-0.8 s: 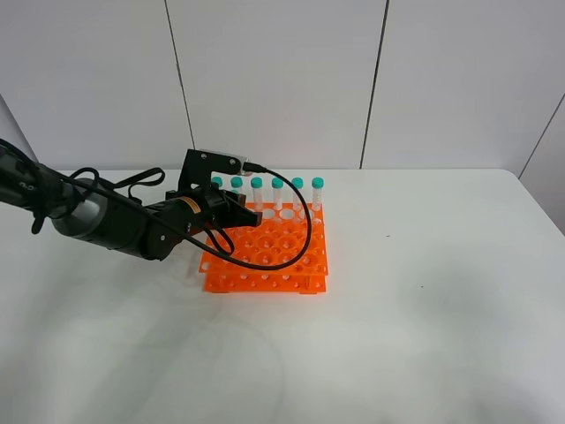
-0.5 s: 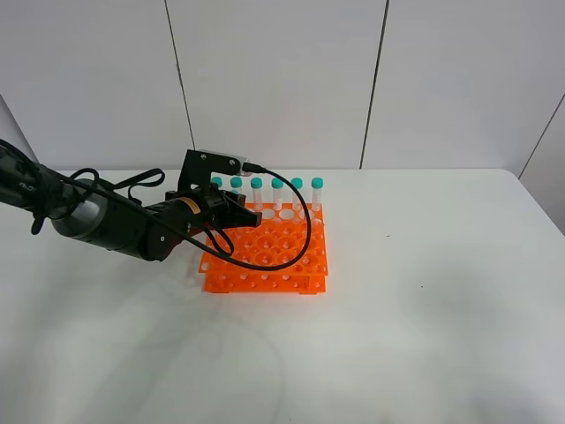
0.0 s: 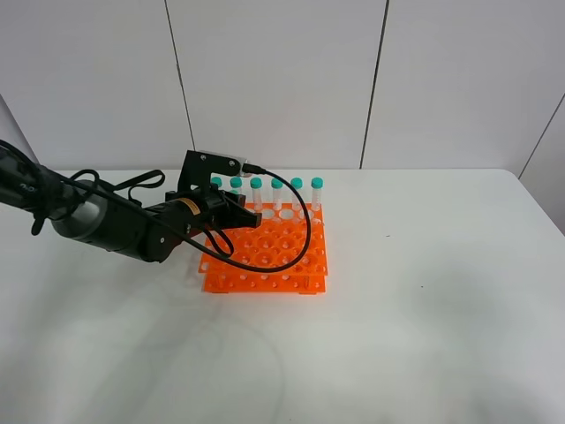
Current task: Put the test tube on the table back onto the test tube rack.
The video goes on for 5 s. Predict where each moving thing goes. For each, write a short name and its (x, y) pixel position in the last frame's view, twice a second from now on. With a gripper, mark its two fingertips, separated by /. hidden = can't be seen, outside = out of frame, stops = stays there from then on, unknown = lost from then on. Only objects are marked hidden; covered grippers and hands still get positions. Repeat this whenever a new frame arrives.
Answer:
black robot gripper: (260, 221)/(245, 202) (259, 223)/(245, 204) (258, 216)/(245, 198) (257, 208)/(245, 190) (247, 196)/(235, 179) (232, 181)/(221, 166) (178, 172)/(167, 164) (131, 165)/(115, 159) (123, 180)/(112, 182) (104, 177)/(91, 182) (82, 213)/(72, 214)

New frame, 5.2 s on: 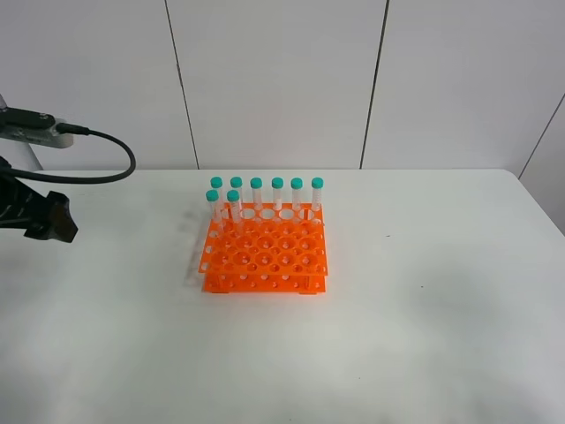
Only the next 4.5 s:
black robot gripper: (73, 237)/(66, 235) (34, 302)/(26, 306) outside outside outside outside outside outside outside outside

